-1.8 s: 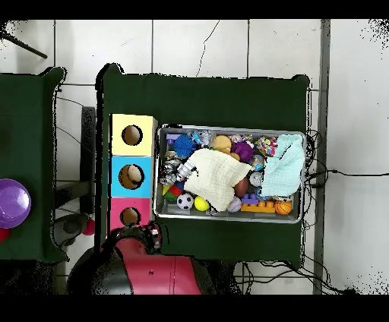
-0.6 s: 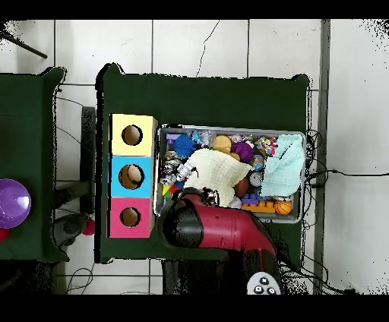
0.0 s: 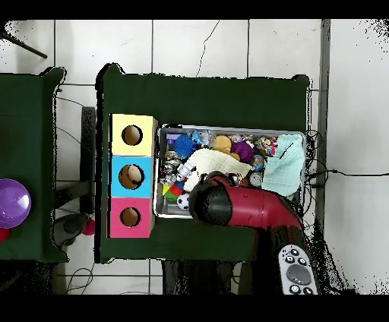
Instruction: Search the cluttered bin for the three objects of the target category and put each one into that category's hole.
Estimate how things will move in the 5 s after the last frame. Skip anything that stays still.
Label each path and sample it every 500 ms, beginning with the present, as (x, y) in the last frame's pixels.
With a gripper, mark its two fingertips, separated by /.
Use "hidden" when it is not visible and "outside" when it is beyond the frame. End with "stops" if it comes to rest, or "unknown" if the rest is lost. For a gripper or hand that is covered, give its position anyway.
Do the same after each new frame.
gripper: (215, 174)/(228, 173) (237, 156)/(250, 156) (252, 140)/(266, 139) (256, 124)/(269, 122) (238, 118)/(250, 113) (231, 120)/(241, 115) (248, 120)/(257, 114) (262, 121)/(271, 114) (269, 126)/(280, 122) (264, 133)/(277, 131) (254, 133)/(265, 131)

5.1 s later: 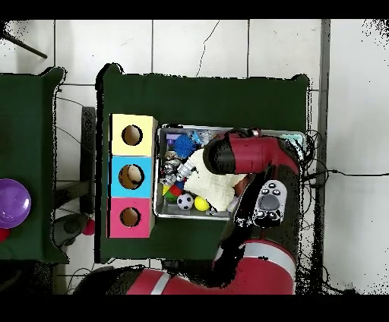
gripper: (246, 131)/(258, 128) (223, 126)/(234, 122) (223, 123)/(232, 118) (230, 121)/(239, 115) (238, 124)/(246, 117) (241, 126)/(248, 119) (242, 125)/(250, 118) (247, 125)/(256, 119) (248, 127)/(258, 122) (241, 132)/(251, 127) (240, 136)/(249, 131)

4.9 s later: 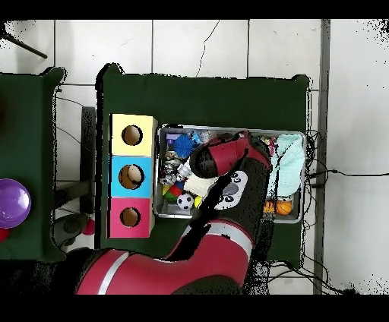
gripper: (240, 136)/(249, 131) (239, 140)/(248, 136) (238, 143)/(247, 139) (238, 142)/(247, 138) (243, 138)/(251, 132) (244, 125)/(253, 120) (251, 125)/(261, 122) (251, 124)/(262, 121) (243, 124)/(254, 122) (238, 125)/(249, 123) (238, 128)/(249, 126)

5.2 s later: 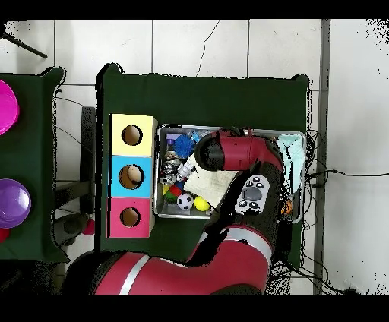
gripper: (237, 129)/(249, 127) (234, 133)/(246, 132) (231, 137)/(242, 135) (233, 138)/(244, 136) (236, 136)/(246, 133) (238, 138)/(248, 134) (240, 138)/(250, 134) (241, 137)/(250, 133) (248, 138)/(257, 133) (256, 136)/(266, 133) (258, 136)/(268, 133)

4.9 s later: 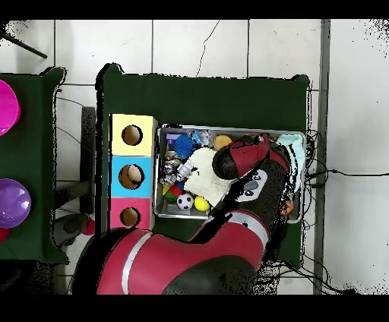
multicolored candy packet: (267, 145) hidden hidden hidden hidden hidden hidden hidden (263, 144) (261, 144) (257, 144)
gripper: (258, 136)/(268, 133) (258, 135)/(269, 132) (259, 135)/(269, 133) (260, 136)/(271, 134) (261, 136)/(272, 135) (262, 137)/(273, 136) (262, 137)/(273, 137) (262, 137)/(273, 138) (263, 137)/(263, 137) stops

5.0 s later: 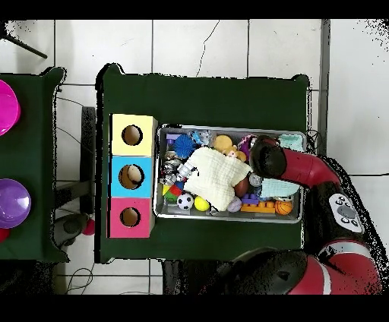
multicolored candy packet: (257, 144) (250, 143) (243, 141) (241, 141) (240, 141) (240, 146) (240, 150) (235, 151) (215, 157) (193, 165) (174, 171)
gripper: (262, 137)/(262, 137) (254, 136)/(254, 136) (251, 133)/(251, 133) (252, 132)/(252, 132) (253, 134)/(253, 134) (251, 144)/(251, 144) (254, 146)/(254, 146) (254, 143)/(254, 143) (233, 148)/(233, 148) (210, 159)/(210, 159) (193, 163)/(193, 163)

